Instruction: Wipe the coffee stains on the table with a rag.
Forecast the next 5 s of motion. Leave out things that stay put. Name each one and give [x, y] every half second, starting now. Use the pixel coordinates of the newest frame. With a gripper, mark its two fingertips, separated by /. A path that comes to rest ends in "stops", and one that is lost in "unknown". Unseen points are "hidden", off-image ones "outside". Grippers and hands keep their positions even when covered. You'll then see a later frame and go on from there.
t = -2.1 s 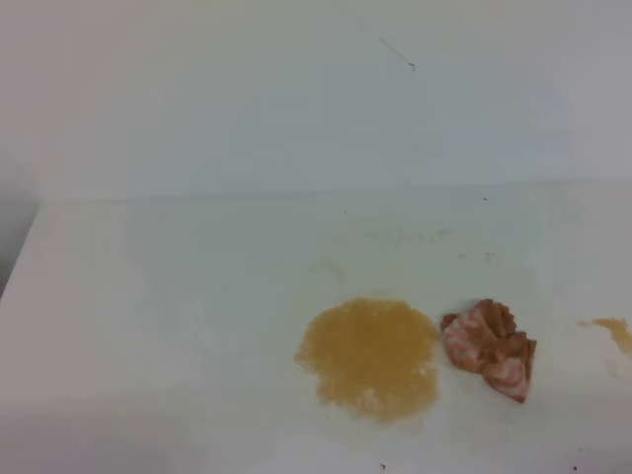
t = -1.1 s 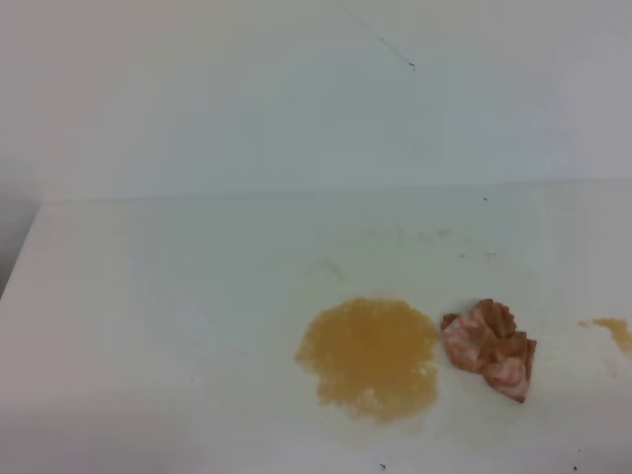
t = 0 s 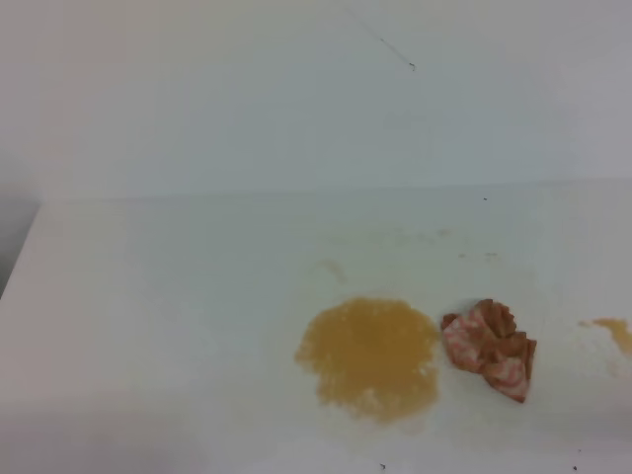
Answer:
black robot gripper: outside outside outside outside outside outside [599, 273]/[603, 251] [585, 263]/[585, 242] [564, 281]/[559, 259] [539, 308]/[531, 289] [511, 335]/[502, 320]

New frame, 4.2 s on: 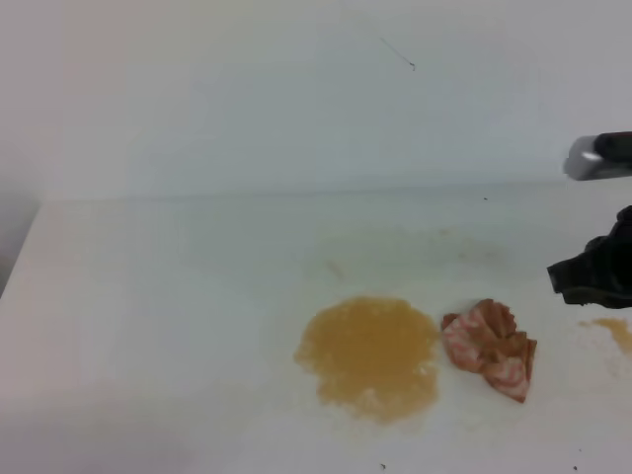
pink stained rag: [491, 349] [490, 350] [490, 351] [484, 353] [457, 360] [414, 375] [384, 391] [331, 344] [320, 366] [348, 339] [395, 309]
black robot gripper: [556, 291]/[549, 270] [528, 319]/[519, 301] [500, 346]/[490, 333] [471, 369]/[460, 359] [440, 373]/[429, 364] [395, 385]/[383, 376] [363, 401]/[352, 392] [325, 346]/[314, 336] [311, 370]/[299, 360] [339, 343]/[328, 333] [387, 313]/[377, 303]

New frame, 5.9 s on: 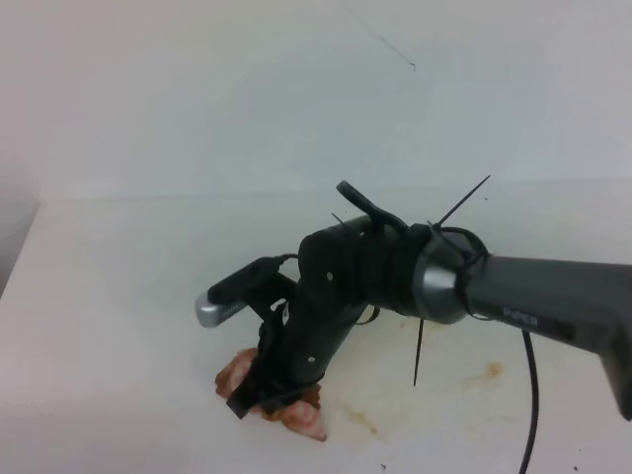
pink stained rag: [271, 395] [351, 327] [429, 324] [507, 322] [516, 345] [525, 368] [532, 387] stops
black robot gripper: [273, 409]/[261, 399] [352, 340]/[340, 330] [427, 333]/[416, 321] [503, 327]/[493, 313] [517, 324]/[508, 308] [532, 321]/[523, 303] [544, 318]/[535, 299] outside outside outside outside

